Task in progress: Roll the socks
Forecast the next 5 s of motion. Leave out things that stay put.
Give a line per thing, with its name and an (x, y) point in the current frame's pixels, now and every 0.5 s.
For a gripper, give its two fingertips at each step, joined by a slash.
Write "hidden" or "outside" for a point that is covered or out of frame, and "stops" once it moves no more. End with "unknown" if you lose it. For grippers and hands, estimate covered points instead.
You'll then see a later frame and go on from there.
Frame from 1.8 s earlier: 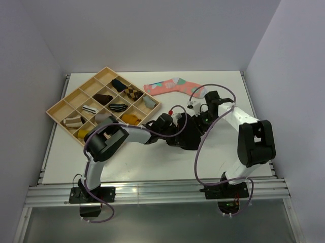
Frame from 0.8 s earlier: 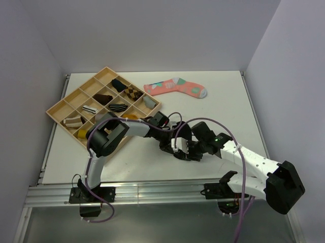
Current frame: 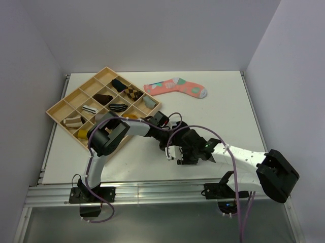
black sock: (182, 141) (183, 141) (184, 143) (186, 143) (185, 142) (185, 140) (187, 141) (188, 141) stops
robot's left gripper: (178, 155)/(178, 155) (178, 155)/(178, 155) (175, 150)/(176, 149) (177, 143)/(180, 143) (183, 148)/(185, 149) (185, 148)/(188, 150) (185, 147)/(188, 149) (186, 145)/(189, 147) (188, 148)/(191, 150) (189, 150)/(192, 153) (191, 150)/(191, 150)
robot's right gripper: (185, 162)/(184, 156) (185, 157)/(185, 157) (187, 154)/(187, 154) (189, 154)/(189, 154) (189, 153)/(189, 153) (189, 150)/(189, 150) (190, 152)/(190, 152) (191, 153)/(191, 153) (192, 151)/(192, 151) (193, 150)/(193, 150) (195, 150)/(196, 149)

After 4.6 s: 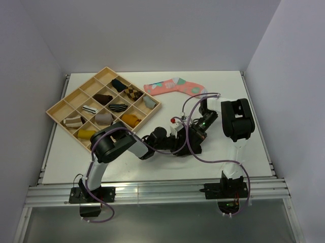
black sock: (189, 141) (190, 140) (178, 142) (176, 146) (176, 147) (176, 147) (177, 148) (179, 150) (183, 152) stops
robot's left gripper: (189, 150)/(191, 152) (190, 150)/(190, 150) (178, 151)/(178, 151) (175, 157)/(175, 157) (175, 158)/(175, 158) (175, 158)/(175, 158) (171, 140)/(173, 140) (172, 148)/(173, 148) (176, 146)/(177, 146) (177, 143)/(179, 143) (171, 145)/(174, 144)
robot's right gripper: (193, 150)/(193, 150) (195, 148)/(198, 146) (198, 146)/(200, 140) (188, 163)/(186, 154) (183, 165)/(181, 157) (180, 159)/(180, 158) (184, 161)/(184, 159) (188, 163)/(187, 162) (189, 161)/(188, 160) stops

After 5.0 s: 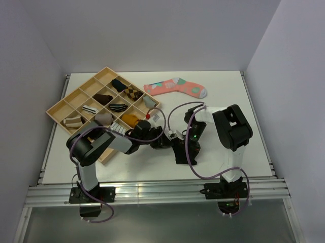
robot's left gripper: (170, 145)/(173, 144) (168, 141)/(171, 143) (178, 151)/(182, 155) (181, 151)/(185, 156) (183, 155)/(187, 159) (182, 155)/(186, 159) (183, 155)/(187, 159) (186, 157)/(186, 157) (183, 160)/(183, 160) stops
robot's right gripper: (190, 162)/(190, 162) (190, 161)/(190, 161) (189, 160)/(190, 159) (189, 160)/(190, 159) (189, 160)/(190, 159) (189, 160)/(190, 159) (190, 160)/(190, 159) (190, 159)/(190, 159) (187, 149)/(189, 145) (193, 149)/(194, 143) (191, 166)/(189, 157)

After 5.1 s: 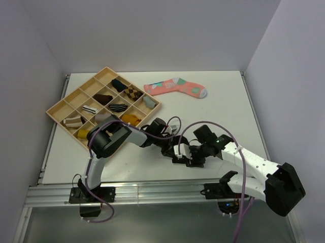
robot's left gripper: (182, 159)/(182, 159) (181, 158)/(181, 158) (181, 158)/(181, 158) (181, 158)/(181, 158) (178, 158)/(179, 157) (169, 149)/(171, 149) (170, 151)/(174, 153) (178, 152)/(181, 154) (177, 154)/(180, 157) (175, 156)/(179, 159) (178, 159)/(179, 160)
robot's right gripper: (189, 166)/(188, 157) (188, 163)/(186, 153) (189, 166)/(187, 156) (187, 167)/(186, 158) (183, 161)/(183, 159) stops

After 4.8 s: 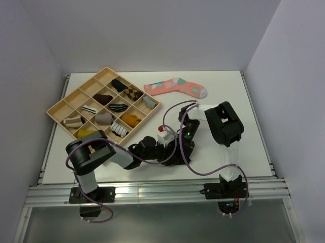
black sock: (177, 153) (179, 154) (178, 155) (175, 155) (173, 155) (172, 155) (170, 153) (167, 150) (163, 149) (167, 154) (168, 156)
robot's left gripper: (175, 158)/(179, 161) (180, 159)/(180, 159) (174, 157)/(174, 157) (173, 160)/(173, 160) (173, 161)/(173, 161) (173, 161)/(173, 161) (169, 155)/(169, 155) (164, 152)/(166, 151) (164, 153)/(164, 153) (169, 159)/(169, 159) (170, 161)/(170, 161)
robot's right gripper: (185, 161)/(185, 161) (187, 163)/(188, 161) (186, 150)/(188, 143) (187, 159)/(187, 150) (183, 168)/(180, 159) (179, 166)/(178, 160) (177, 160)/(176, 159) (182, 164)/(182, 163) (183, 167)/(182, 160) (179, 164)/(177, 155) (177, 168)/(174, 158)

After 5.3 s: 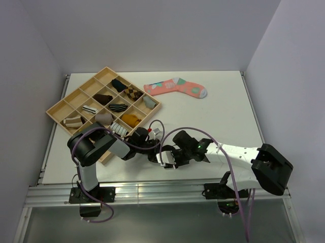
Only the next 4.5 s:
robot's left gripper: (169, 162)/(170, 161) (164, 160)/(167, 159) (160, 156)/(162, 155) (165, 153)/(165, 153) (162, 151)/(165, 150) (159, 154)/(162, 154) (167, 150)/(172, 153) (169, 155)/(174, 158) (171, 156)/(175, 160) (172, 158)/(175, 161)

